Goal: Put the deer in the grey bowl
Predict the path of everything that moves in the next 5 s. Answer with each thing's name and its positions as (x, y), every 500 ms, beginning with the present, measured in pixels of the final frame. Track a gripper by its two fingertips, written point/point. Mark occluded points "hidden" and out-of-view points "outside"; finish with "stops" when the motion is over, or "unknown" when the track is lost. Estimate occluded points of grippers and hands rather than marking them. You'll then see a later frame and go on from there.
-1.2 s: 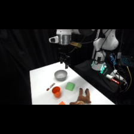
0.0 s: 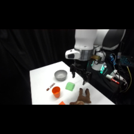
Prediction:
brown plush deer: (82, 99) (82, 99) (82, 99) (82, 100) (82, 100) (80, 100) (75, 94) (67, 84) (62, 75) (61, 71) (61, 71)
black two-finger gripper: (73, 78)/(84, 85) (76, 86)/(86, 93) (76, 92)/(86, 98) (76, 96)/(85, 102) (78, 100)/(84, 103) (78, 100)/(81, 102) (73, 94)/(76, 96) (66, 83)/(68, 85) (61, 73)/(62, 75) (60, 69)/(60, 71) (60, 70)/(60, 71)

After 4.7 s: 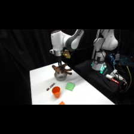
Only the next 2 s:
brown plush deer: (61, 70) (61, 72) (62, 74) stops
black two-finger gripper: (60, 68)/(60, 70) (60, 71)/(60, 72) (59, 71)/(60, 74) (58, 69)/(59, 73) (57, 68)/(58, 72)

